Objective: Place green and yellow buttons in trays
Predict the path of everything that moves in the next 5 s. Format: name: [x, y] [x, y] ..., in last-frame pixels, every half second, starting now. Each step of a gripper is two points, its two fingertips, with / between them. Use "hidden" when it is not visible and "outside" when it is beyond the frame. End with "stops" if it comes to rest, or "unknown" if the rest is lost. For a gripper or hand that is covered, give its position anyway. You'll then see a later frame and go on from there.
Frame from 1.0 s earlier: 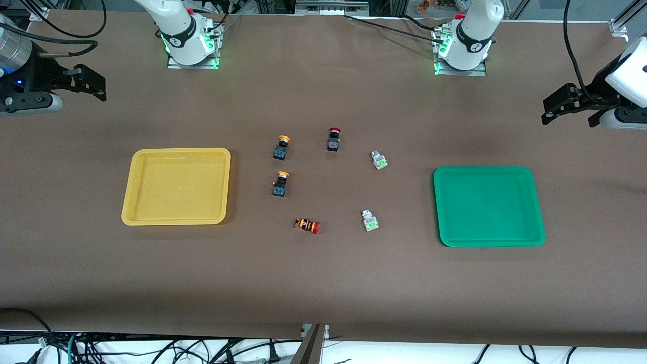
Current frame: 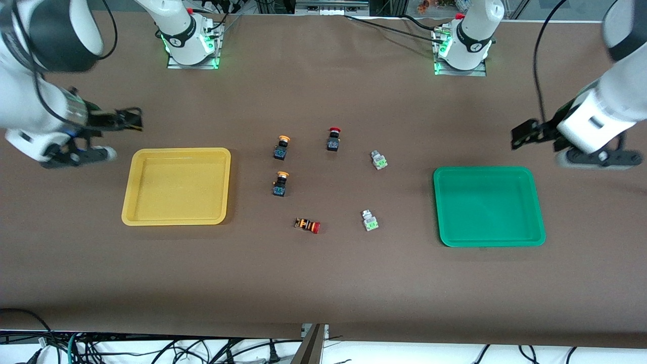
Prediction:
yellow-capped black button: [282, 148] [282, 148] [282, 148] [282, 148] [282, 148] [282, 148] [219, 160] [166, 172] [154, 175] stops
green and white button: [370, 220] [370, 220] [370, 220] hidden hidden hidden [469, 197] [461, 190] stops
robot's left gripper: [513, 146]/[552, 147] [432, 201]/[464, 199] [381, 226]/[409, 222] [358, 223]/[384, 221] [367, 225]/[384, 225] [381, 226]/[396, 226] [449, 209]/[464, 214] [454, 195]/[467, 201] [451, 189]/[477, 200] [399, 174]/[427, 177] [373, 175]/[398, 167]
robot's right gripper: [102, 133]/[138, 128] [189, 163]/[220, 163] [249, 152]/[275, 158] [264, 149]/[289, 156] [268, 151]/[289, 156] [274, 152]/[284, 155] [220, 164]/[232, 165] [150, 177]/[162, 176] [146, 183]/[163, 181] [179, 190]/[207, 185] [245, 186]/[272, 188]

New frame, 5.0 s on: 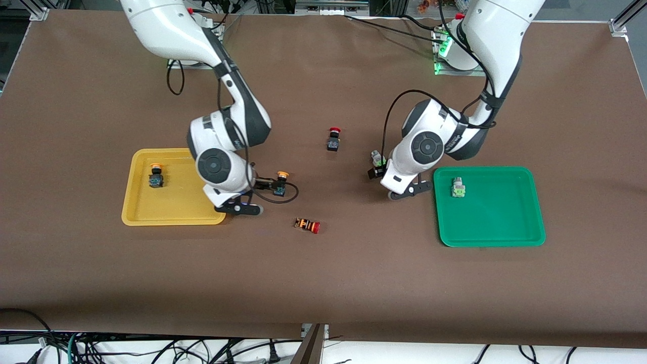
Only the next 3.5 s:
yellow-capped black button: [280, 184] [280, 184] [280, 184] [264, 183] [216, 182] [198, 181] stops
green and white button: [378, 160] hidden hidden hidden hidden [489, 204] stops
robot's left gripper: [375, 175]/[400, 168] [365, 165]/[388, 157] [370, 163]/[380, 160] [424, 174]/[436, 171] [482, 196]/[495, 198] [480, 205]/[503, 207] [510, 189]/[546, 193] [531, 165]/[573, 168]
robot's right gripper: [241, 185]/[269, 187] [262, 188]/[287, 194] [269, 190]/[282, 193] [264, 191]/[275, 193] [202, 192]/[214, 191] [190, 189]/[203, 187] [178, 187]/[206, 182] [142, 171]/[175, 167]

